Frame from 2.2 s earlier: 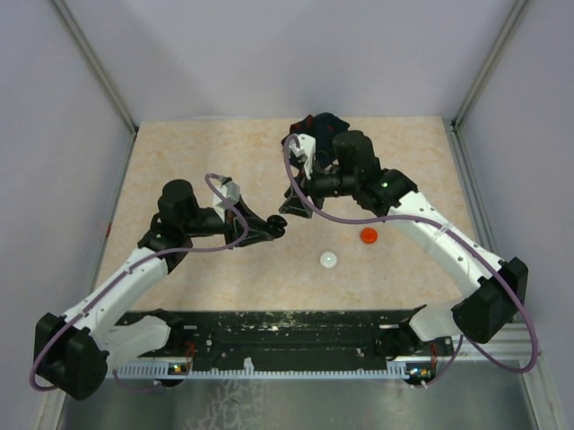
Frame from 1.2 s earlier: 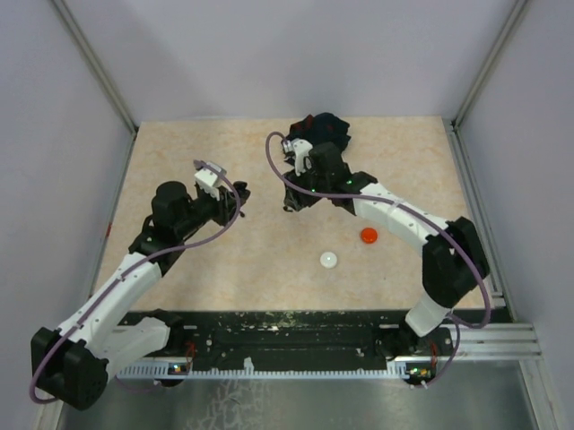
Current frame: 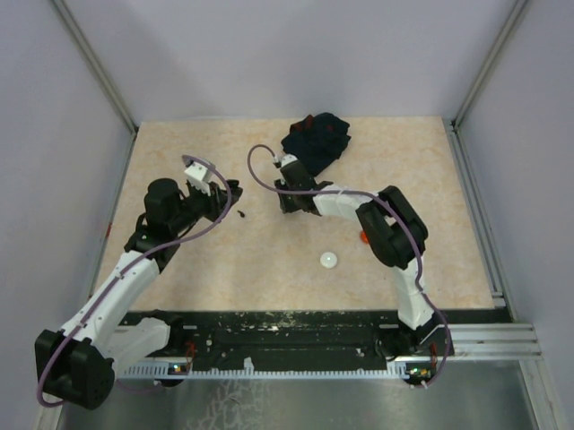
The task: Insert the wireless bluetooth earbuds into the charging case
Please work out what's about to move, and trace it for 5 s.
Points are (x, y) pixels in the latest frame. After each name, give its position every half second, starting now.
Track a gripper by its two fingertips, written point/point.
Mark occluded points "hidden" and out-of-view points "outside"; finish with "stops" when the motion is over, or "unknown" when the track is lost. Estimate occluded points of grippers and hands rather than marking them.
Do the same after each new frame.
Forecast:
robot's right gripper: (281, 207)/(287, 205) (285, 221)/(288, 219) (296, 243)/(303, 238) (299, 246)/(308, 238) (304, 247)/(313, 238) (307, 248)/(315, 238) (311, 238)/(320, 230) (300, 237)/(307, 231) (296, 244)/(301, 240) stops

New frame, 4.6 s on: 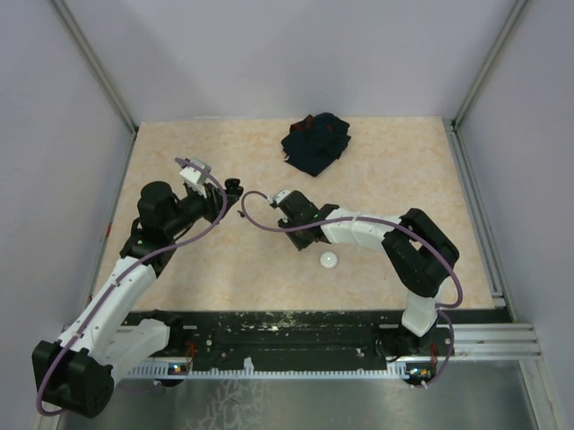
black charging case: (233, 186) (233, 186) (233, 186) (233, 186) (234, 187) (235, 188) (241, 190) (251, 194) stops
robot's left gripper: (232, 193)/(237, 196) (232, 193)/(237, 196) (232, 193)/(237, 195) (232, 193)/(237, 195) (232, 192)/(237, 195) (236, 195)/(240, 199) (240, 198)/(244, 203) (251, 200)/(254, 206) stops
robot's right gripper: (297, 243)/(302, 239) (296, 241)/(301, 237) (296, 238)/(301, 234) (298, 240)/(302, 237) (299, 240)/(302, 238) (293, 229)/(296, 227) (285, 210)/(288, 208) (268, 191)/(271, 189) (250, 191)/(251, 188) (243, 199)/(245, 197) (243, 196)/(245, 194)

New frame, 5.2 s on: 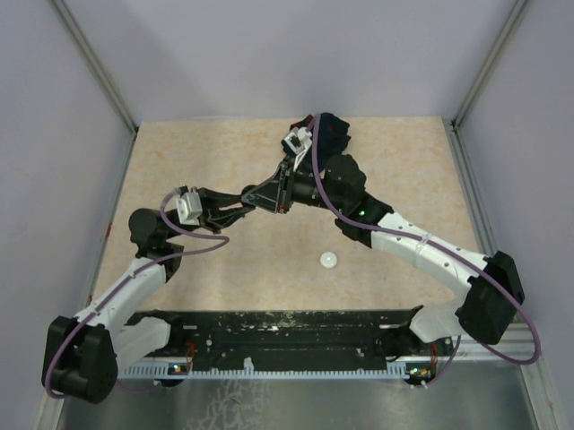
robot's right gripper: (243, 196)/(245, 194) (244, 196)/(246, 194) (247, 197)/(249, 195) (250, 196)/(252, 195) (251, 194)/(253, 194) (254, 196)/(256, 196) (252, 196)/(255, 196) (250, 201)/(254, 198) (251, 207)/(261, 197) (258, 200)/(267, 193) (258, 199)/(263, 195)

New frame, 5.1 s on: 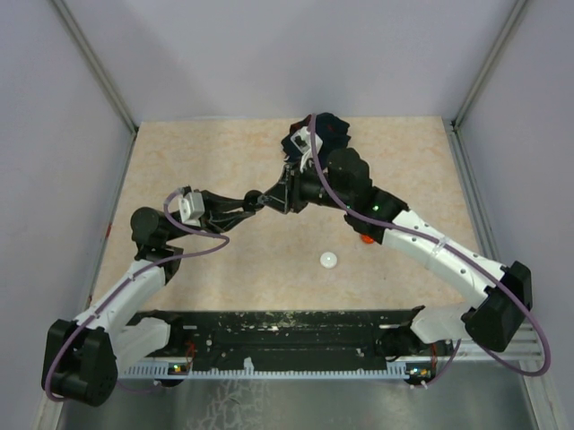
robot's left gripper: (253, 203)/(255, 210) (253, 202)/(255, 209) (253, 203)/(255, 210) (256, 207)/(257, 214) (259, 214)/(259, 221) (261, 219)/(261, 226) (261, 210)/(261, 217) stops
robot's right gripper: (258, 199)/(264, 195) (260, 197)/(267, 192) (253, 207)/(260, 203) (254, 207)/(260, 203) (253, 215)/(257, 208) (245, 221)/(248, 211) (258, 204)/(264, 193) (263, 210)/(270, 201) (259, 213)/(264, 205) (252, 211)/(258, 204) (253, 213)/(258, 205)

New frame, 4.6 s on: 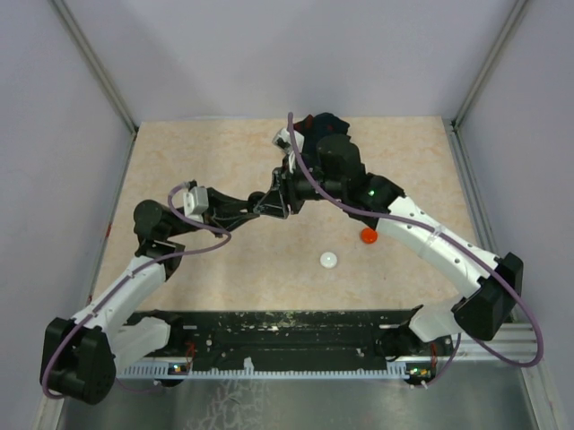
black charging case: (257, 202) (258, 203) (259, 203) (257, 200) (246, 177) (223, 173) stops
robot's left gripper: (258, 205)/(259, 212) (260, 210)/(261, 217) (261, 213)/(262, 220) (261, 207)/(261, 214) (247, 183)/(250, 188) (218, 177)/(223, 179) stops
robot's right gripper: (253, 211)/(258, 204) (250, 214)/(255, 206) (242, 227)/(245, 217) (257, 199)/(262, 185) (275, 198)/(284, 189) (259, 219)/(268, 212) (242, 219)/(250, 212) (239, 216)/(242, 213) (262, 227)/(264, 225) (297, 244)/(302, 241) (297, 248)/(304, 244)

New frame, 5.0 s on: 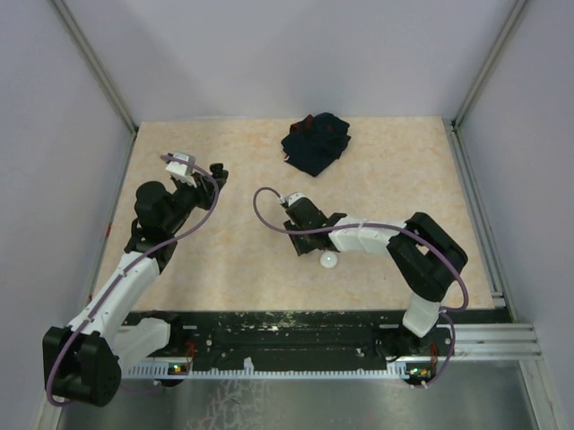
black charging case: (219, 172) (219, 171) (219, 171) (219, 171) (220, 171) (220, 171) (220, 171) (221, 170) (229, 171) (237, 179) (240, 189)
robot's left gripper: (218, 177)/(223, 178) (218, 177)/(224, 178) (219, 177)/(224, 179) (219, 177)/(224, 179) (219, 177)/(224, 179) (219, 177)/(224, 178) (219, 177)/(224, 178) (220, 176)/(225, 178) (227, 176)/(231, 179) (238, 184)/(241, 189) (239, 191)/(242, 198)
robot's right gripper: (296, 248)/(304, 244) (288, 250)/(295, 246) (273, 235)/(281, 231) (277, 223)/(285, 218) (287, 231)/(295, 228) (287, 234)/(293, 231) (288, 238)/(294, 235) (290, 237)/(293, 235) (281, 207)/(284, 205) (268, 179)/(271, 177) (253, 177)/(255, 174)

